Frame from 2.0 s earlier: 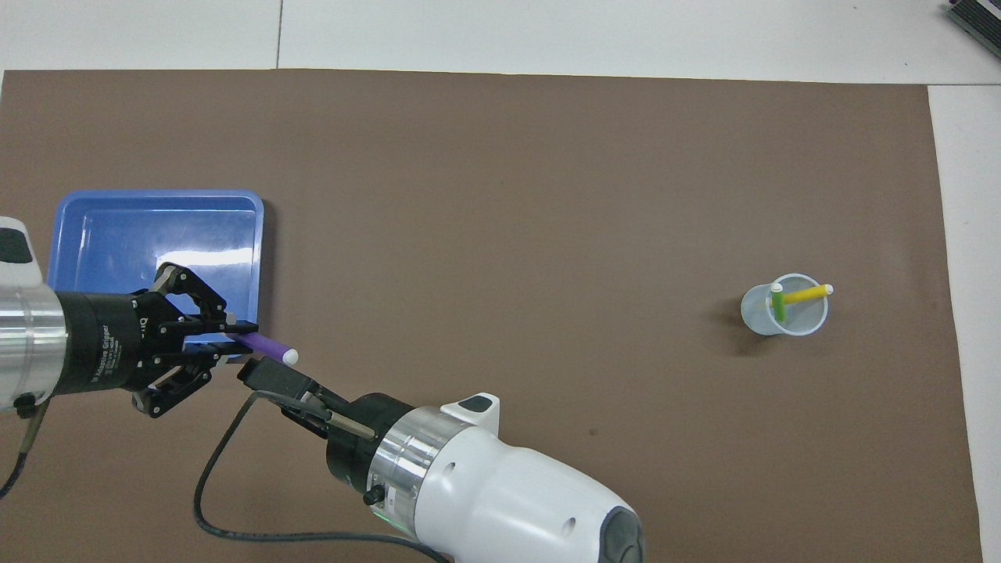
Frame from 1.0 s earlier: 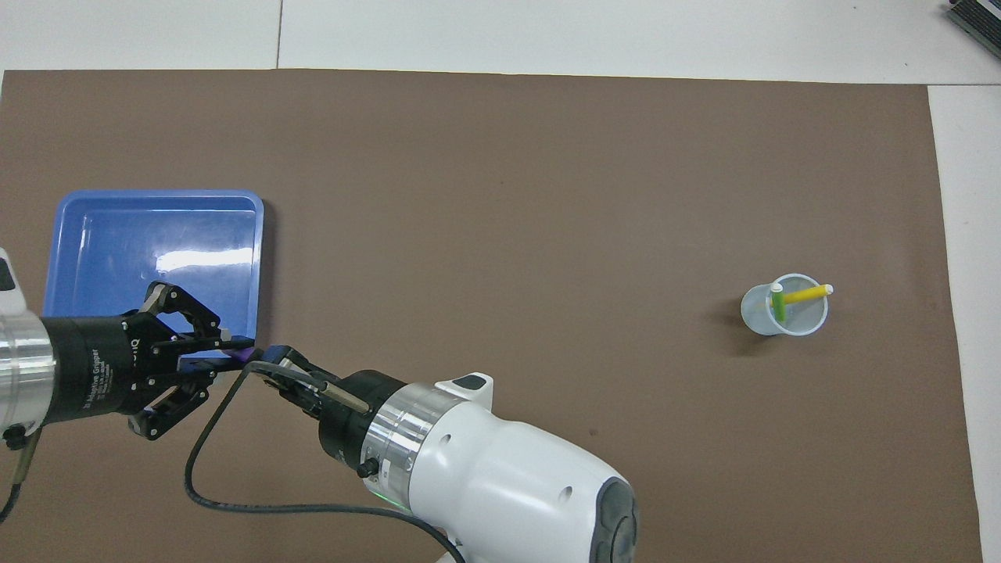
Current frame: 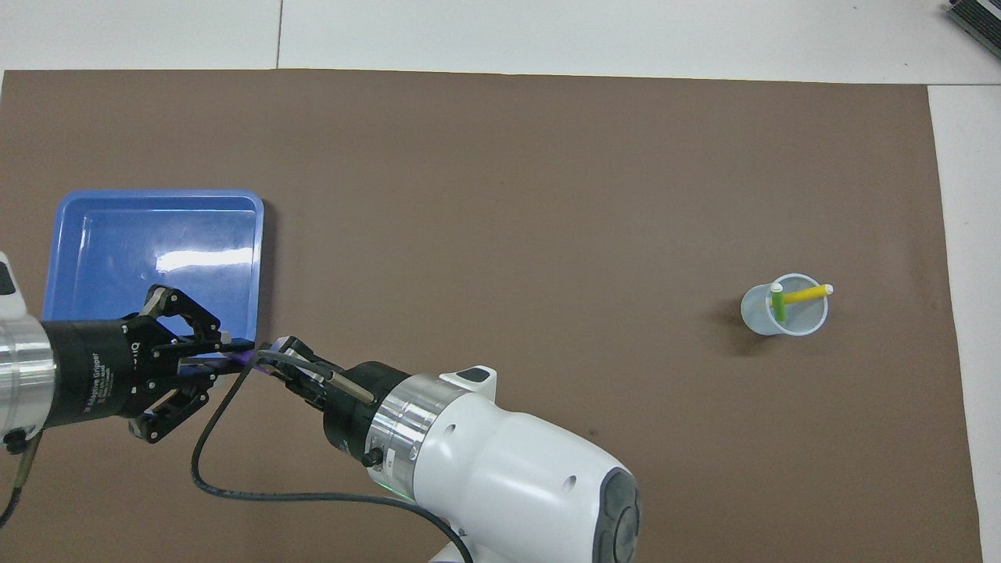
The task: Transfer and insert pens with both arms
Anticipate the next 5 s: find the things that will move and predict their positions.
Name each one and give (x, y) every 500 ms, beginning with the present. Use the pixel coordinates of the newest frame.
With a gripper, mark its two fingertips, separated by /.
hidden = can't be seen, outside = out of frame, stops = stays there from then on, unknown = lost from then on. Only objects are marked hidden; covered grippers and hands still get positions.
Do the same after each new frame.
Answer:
purple pen: (244, 357) (243, 355) (301, 364) (460, 342) (630, 322) (748, 306) (815, 295) (815, 296) (806, 302) (798, 305) (795, 306)
yellow pen: (799, 296) (799, 296) (799, 296) (799, 296) hidden hidden (799, 297) (799, 307) (799, 316) hidden hidden
robot's left gripper: (244, 344)/(242, 360) (242, 330)/(236, 372) (233, 307)/(220, 395) (171, 315)/(138, 388) (100, 351)/(30, 389) (26, 348)/outside (12, 316)/outside (21, 289)/outside (80, 274)/outside (112, 254)/(23, 255) (111, 254)/(20, 254)
robot's right gripper: (270, 363)/(259, 354) (271, 363)/(260, 354) (320, 364)/(307, 358) (470, 337)/(457, 337) (645, 308)/(635, 314) (767, 291)/(761, 302) (827, 268)/(823, 280) (807, 278)/(802, 290) (817, 281)/(803, 308) (814, 259)/(780, 312) (807, 266)/(766, 312)

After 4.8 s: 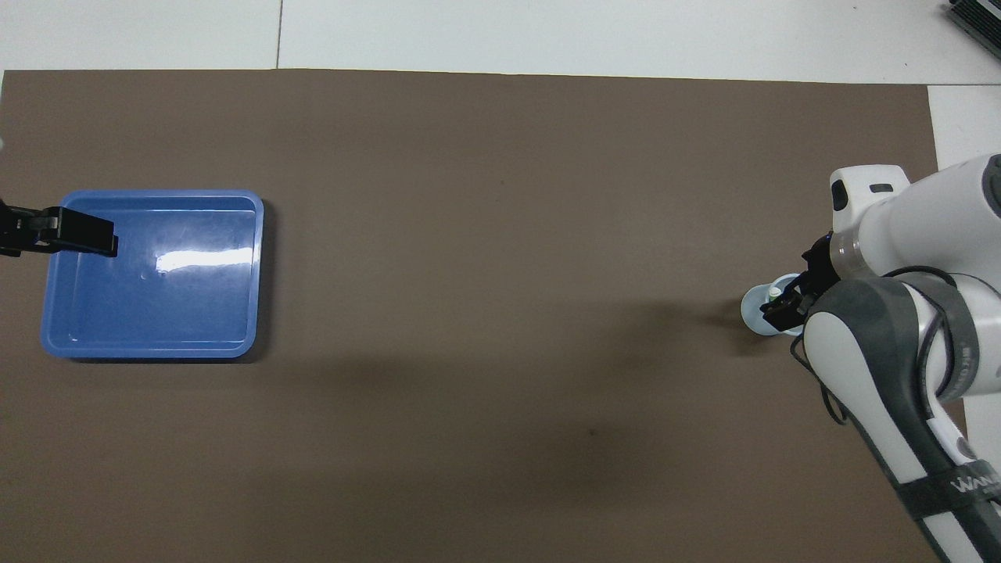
robot's left gripper: (107, 245)/(15, 245) (115, 263)/(25, 264) (116, 272)/(27, 273) stops
robot's right gripper: (806, 261)/(767, 310) (815, 259)/(771, 306) (830, 262)/(775, 307) (843, 262)/(779, 303) (855, 250)/(788, 287) (868, 230)/(800, 267) (870, 229)/(801, 266) (868, 228)/(799, 266) (881, 226)/(810, 262) (885, 231)/(814, 265) (942, 238)/(863, 256)

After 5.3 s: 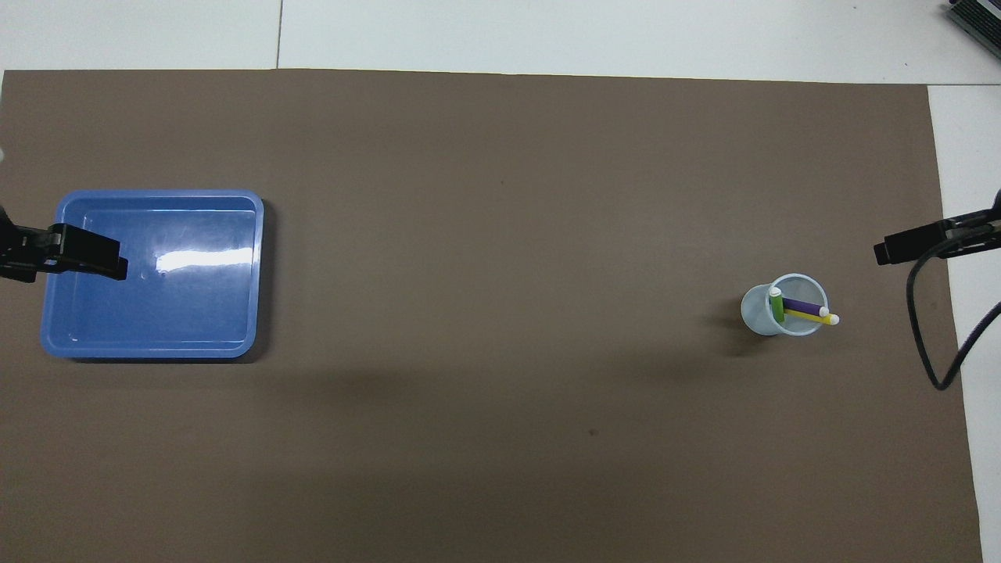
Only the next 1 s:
robot's right gripper: (960, 240)/(882, 254) (946, 237)/(868, 253) (917, 234)/(838, 256)

